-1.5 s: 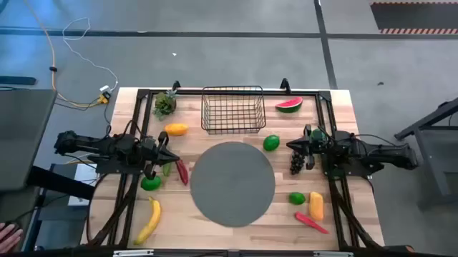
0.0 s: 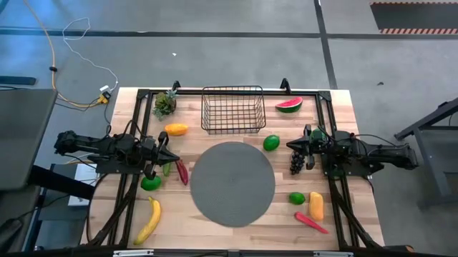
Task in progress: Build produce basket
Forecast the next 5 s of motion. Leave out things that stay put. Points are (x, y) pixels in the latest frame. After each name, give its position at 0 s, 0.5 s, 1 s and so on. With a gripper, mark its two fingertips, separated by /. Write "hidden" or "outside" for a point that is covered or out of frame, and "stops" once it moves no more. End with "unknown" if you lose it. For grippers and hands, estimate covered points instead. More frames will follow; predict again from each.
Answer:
robot's left gripper: (179, 160)/(179, 160) (179, 160)/(179, 160) (179, 160)/(179, 160) (179, 160)/(179, 160) (179, 160)/(179, 160) (179, 160)/(179, 160) (171, 131)/(171, 131) (158, 114)/(158, 114) (181, 135)/(181, 144) (185, 156)/(181, 168) (187, 166)/(178, 177)

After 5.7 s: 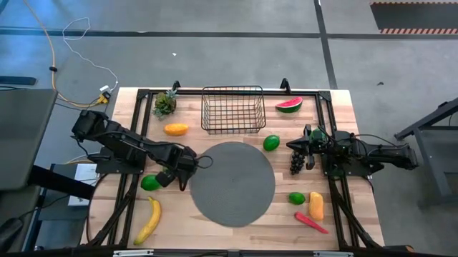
purple eggplant: (182, 171) (182, 171) (181, 171) (191, 156) (200, 129) (201, 122) (205, 123) (216, 111) (238, 94) hidden hidden
robot's left gripper: (186, 167)/(177, 175) (182, 168)/(174, 176) (181, 170)/(175, 175) (188, 158)/(185, 163) (206, 113)/(206, 120) (207, 122)/(207, 128) (207, 123)/(207, 129) (223, 103)/(225, 109) (236, 96)/(237, 101) (233, 104)/(233, 110) (228, 106)/(228, 111)

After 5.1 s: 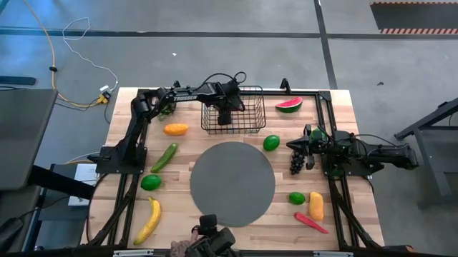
robot's left gripper: (227, 105)/(227, 110) (224, 102)/(224, 107) (222, 99)/(221, 109) (234, 88)/(239, 98) (235, 121)/(235, 132) (214, 137)/(213, 149) (214, 137)/(212, 149) (213, 131)/(214, 142) (213, 128)/(214, 139) (205, 128)/(204, 139) (194, 126)/(194, 135)
robot's right gripper: (286, 145)/(286, 145) (286, 145)/(286, 145) (286, 145)/(286, 145) (286, 145)/(286, 145) (286, 145)/(286, 145) (286, 145)/(286, 145) (286, 145)/(286, 145) (286, 144)/(286, 144) (287, 141)/(287, 141) (304, 122)/(304, 122) (289, 120)/(289, 120)

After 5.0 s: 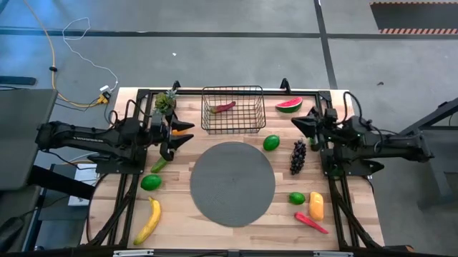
robot's right gripper: (289, 120)/(289, 120) (282, 128)/(283, 126) (292, 147)/(300, 146) (297, 144)/(307, 145) (297, 143)/(308, 144) (297, 141)/(305, 142) (301, 141)/(303, 141) (300, 140)/(300, 140) (302, 140)/(302, 140) (303, 136)/(308, 137) (301, 139)/(306, 140)

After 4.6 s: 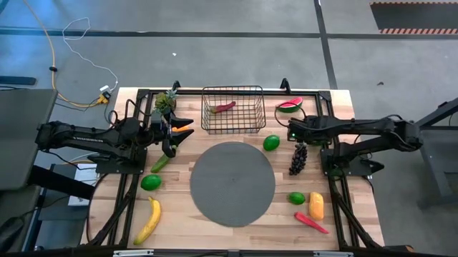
dark grape bunch: (298, 158) (298, 158) (298, 156) (297, 146) (291, 111) (280, 91) (262, 94) (245, 97) (253, 102) (250, 104) (247, 103)
robot's left gripper: (194, 121)/(194, 130) (194, 121)/(194, 130) (194, 121)/(194, 130) (194, 122)/(195, 131) (184, 112)/(183, 121) (181, 108)/(179, 117) stops
robot's right gripper: (302, 138)/(308, 138) (301, 139)/(306, 140) (303, 141)/(304, 141) (301, 126)/(301, 126) (296, 94)/(296, 94) (275, 71)/(275, 71) (237, 78)/(237, 78) (240, 90)/(240, 90) (252, 90)/(252, 90) (252, 93)/(252, 93) (246, 94)/(246, 94)

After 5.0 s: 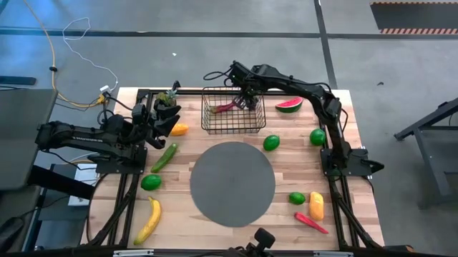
dark grape bunch: (247, 103) (241, 104) (238, 105) (235, 107) (235, 113) (235, 116) (235, 115) (234, 113) stops
robot's right gripper: (246, 94)/(246, 94) (237, 97)/(237, 97) (228, 97)/(228, 97) (228, 98)/(228, 98) (222, 100)/(228, 96) (228, 112)/(230, 110) (235, 121)/(235, 121) (233, 113)/(233, 113) (240, 103)/(240, 103) (251, 110)/(251, 110) (271, 113)/(271, 113)

